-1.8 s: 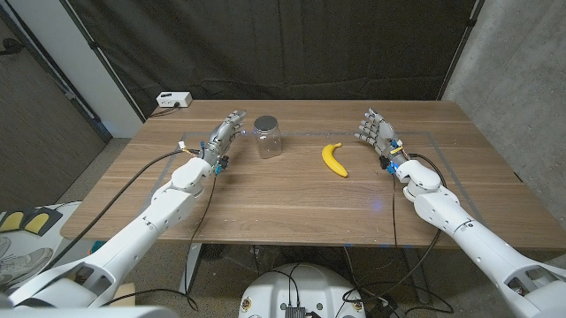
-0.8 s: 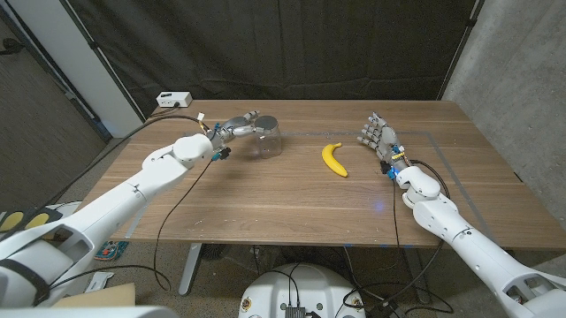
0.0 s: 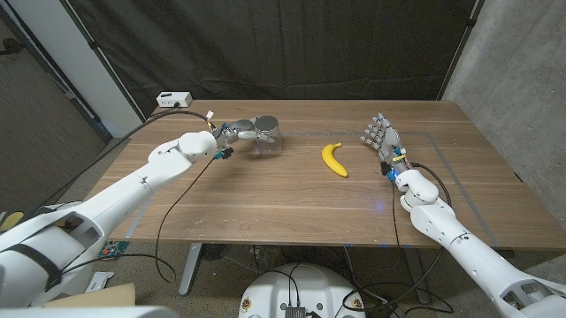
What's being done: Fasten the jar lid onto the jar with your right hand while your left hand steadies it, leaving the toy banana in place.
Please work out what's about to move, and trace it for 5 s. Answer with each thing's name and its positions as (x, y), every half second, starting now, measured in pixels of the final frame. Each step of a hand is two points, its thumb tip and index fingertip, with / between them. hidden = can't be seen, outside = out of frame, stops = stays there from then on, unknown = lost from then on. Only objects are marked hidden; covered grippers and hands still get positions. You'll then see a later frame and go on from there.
left robot hand: (273, 140)/(266, 119) (276, 143)/(271, 124) (278, 145)/(275, 126) stops
right robot hand: (377, 125)/(378, 113) (377, 125)/(378, 112) (374, 122)/(374, 110) (362, 117)/(359, 103) (333, 111)/(330, 97) (306, 110)/(308, 96) (294, 115)/(294, 93) (284, 118)/(277, 93) (282, 120)/(266, 99) (279, 125)/(258, 108) (279, 126)/(258, 112)

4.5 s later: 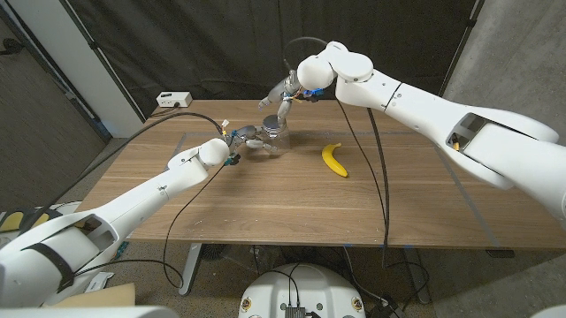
right robot hand: (279, 125)/(258, 108) (279, 126)/(258, 112) (280, 128)/(262, 117) (280, 129)/(261, 121) (278, 130)/(262, 122) (276, 132)/(263, 123) (273, 131)/(265, 123) (270, 129)/(279, 123) (267, 126)/(290, 125) (265, 120)/(285, 116) (264, 116)/(278, 108)

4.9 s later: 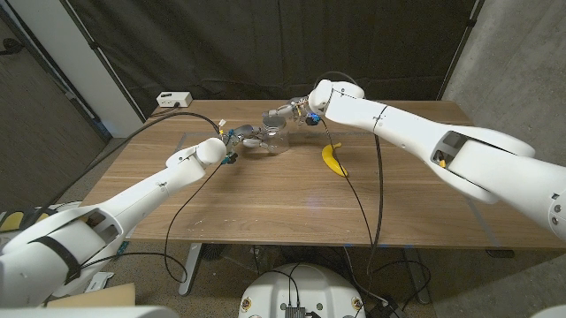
right robot hand: (264, 115)/(280, 110) (264, 120)/(267, 101) (268, 123)/(262, 102) (274, 126)/(263, 110) (281, 128)/(263, 118) (282, 130)/(262, 122) (279, 131)/(262, 123) (274, 132)/(263, 124) (270, 131)/(268, 122) (266, 129)/(274, 120) (264, 126)/(278, 119)

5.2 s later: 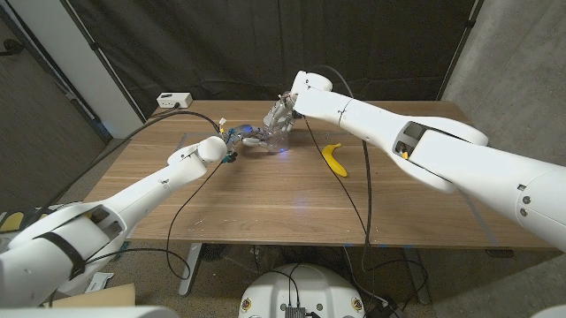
clear plastic jar: (277, 134) (276, 133) (276, 132) (276, 132) (276, 132) (276, 132) (279, 133) (280, 135) (285, 136) (290, 134) (294, 128)
left robot hand: (272, 147)/(273, 128) (272, 146)/(273, 127) (270, 145)/(272, 127) (269, 144)/(272, 126) (268, 143)/(271, 127) (268, 144)/(271, 129) (267, 143)/(269, 135) (265, 140)/(267, 135) (267, 140)/(271, 133) (274, 140)/(276, 130) (284, 138)/(282, 130)
right robot hand: (264, 125)/(279, 119) (266, 113)/(288, 116) (262, 112)/(281, 106) (257, 115)/(264, 95) (265, 123)/(258, 102) (275, 124)/(263, 110) (278, 126)/(261, 118) (277, 129)/(260, 122) (276, 130)/(259, 123) (275, 128)/(259, 122) (276, 125)/(261, 117)

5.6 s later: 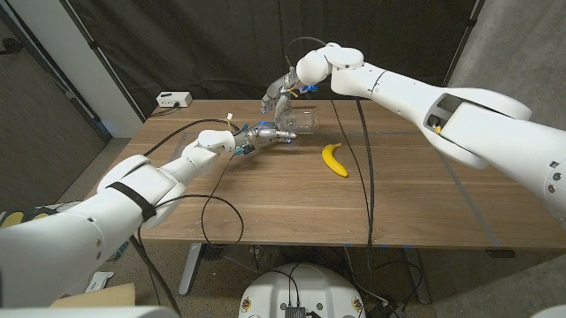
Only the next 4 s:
clear plastic jar: (298, 121) (298, 112) (294, 112) (293, 126) (293, 132) (292, 145) stops
silver jar lid: (282, 118) (281, 111) (279, 110) (286, 113) (296, 117) (304, 137) (305, 143) stops
left robot hand: (296, 136)/(289, 129) (296, 135)/(297, 125) (288, 118)/(296, 122) (278, 124)/(287, 127) (284, 125)/(287, 120) (284, 125)/(282, 118) (277, 115)/(271, 106) (268, 103)/(260, 91) (264, 95)/(254, 81)
right robot hand: (277, 121)/(264, 111) (275, 120)/(264, 108) (270, 118)/(262, 103) (260, 109)/(255, 82) (259, 95)/(257, 69) (261, 75)/(262, 51) (272, 71)/(273, 46) (286, 71)/(285, 44) (294, 72)/(292, 43)

